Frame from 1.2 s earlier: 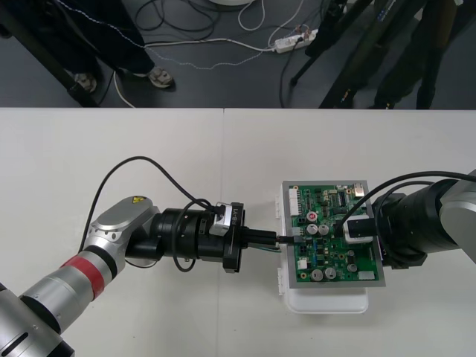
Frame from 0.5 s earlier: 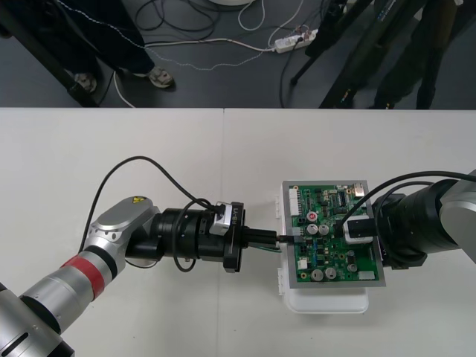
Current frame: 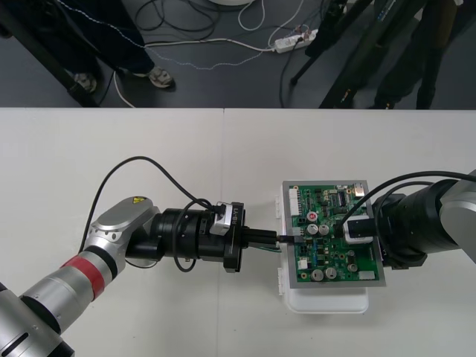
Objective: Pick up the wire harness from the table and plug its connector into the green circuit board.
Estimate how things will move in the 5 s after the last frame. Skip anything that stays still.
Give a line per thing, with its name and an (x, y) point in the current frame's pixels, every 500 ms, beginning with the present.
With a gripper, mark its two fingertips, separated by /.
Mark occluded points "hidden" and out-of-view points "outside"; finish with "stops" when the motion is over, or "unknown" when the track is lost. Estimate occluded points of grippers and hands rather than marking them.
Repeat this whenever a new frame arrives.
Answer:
robot's left gripper: (272, 245)/(272, 243) (272, 244)/(272, 243) (272, 245)/(272, 243) (274, 245)/(274, 244) (277, 245)/(277, 244) (275, 260)/(277, 229) (242, 265)/(247, 217) (192, 249)/(199, 197) (151, 210)/(162, 150) (132, 176)/(137, 113) (139, 170)/(141, 110)
robot's right gripper: (378, 257)/(368, 211) (378, 258)/(368, 211) (377, 259)/(367, 212) (377, 259)/(367, 213) (377, 259)/(367, 213) (376, 260)/(367, 213) (393, 253)/(385, 206) (434, 222)/(425, 167) (426, 231)/(409, 163) (410, 231)/(395, 156) (402, 241)/(387, 162)

